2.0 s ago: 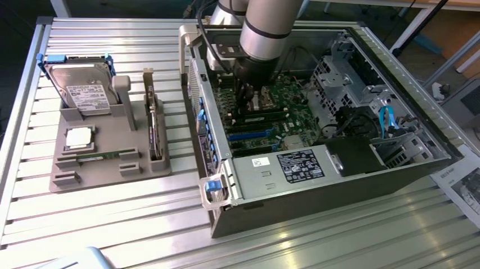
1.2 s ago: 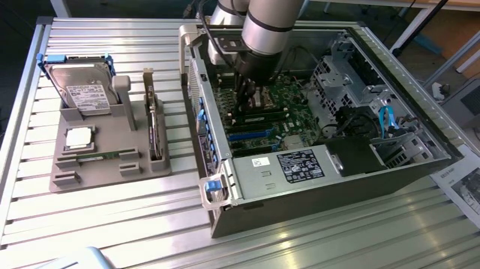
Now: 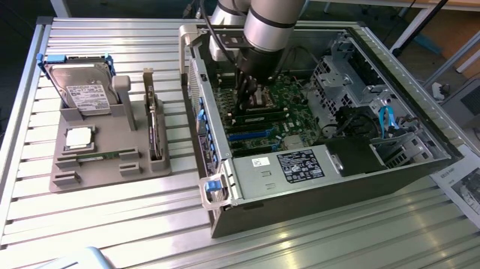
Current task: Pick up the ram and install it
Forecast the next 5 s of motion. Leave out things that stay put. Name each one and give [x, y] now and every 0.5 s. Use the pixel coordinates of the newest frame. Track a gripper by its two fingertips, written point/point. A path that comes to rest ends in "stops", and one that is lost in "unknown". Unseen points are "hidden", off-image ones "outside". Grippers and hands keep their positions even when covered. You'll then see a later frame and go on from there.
gripper: [229, 143]/[229, 143] [229, 141]/[229, 141] [230, 141]/[230, 141] [236, 141]/[236, 142] [242, 142]/[242, 142] [249, 142]/[249, 142] [255, 143]/[255, 143] [259, 143]/[259, 143] [263, 143]/[263, 143] stops

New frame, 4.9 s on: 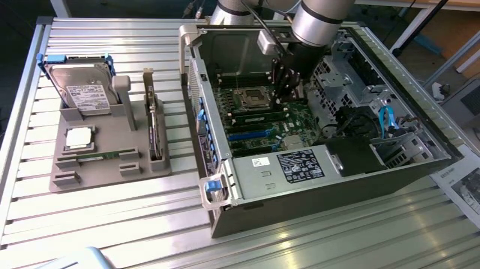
gripper: [267, 143]/[267, 143] [268, 140]/[268, 140] [268, 137]/[268, 137] [269, 135]/[269, 135] [270, 131]/[270, 131] [271, 127]/[271, 127] [272, 121]/[272, 121] [273, 118]/[273, 118] [273, 116]/[273, 116] [274, 114]/[274, 114] [274, 112]/[274, 112]

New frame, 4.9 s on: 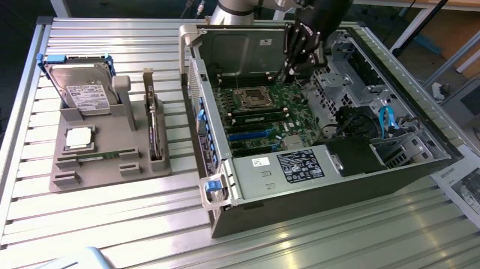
gripper: [274, 112]/[274, 112] [274, 112]/[274, 112] [276, 106]/[276, 106] [276, 104]/[276, 104] stops

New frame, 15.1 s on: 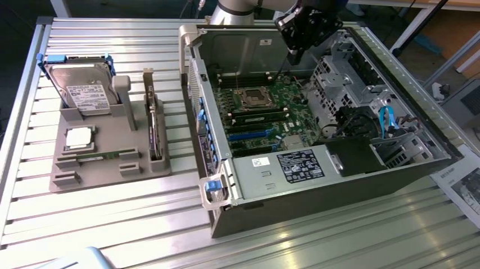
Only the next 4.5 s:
gripper: [283, 94]/[283, 94] [280, 94]/[280, 94] [277, 94]/[277, 94] [276, 94]/[276, 94] stops

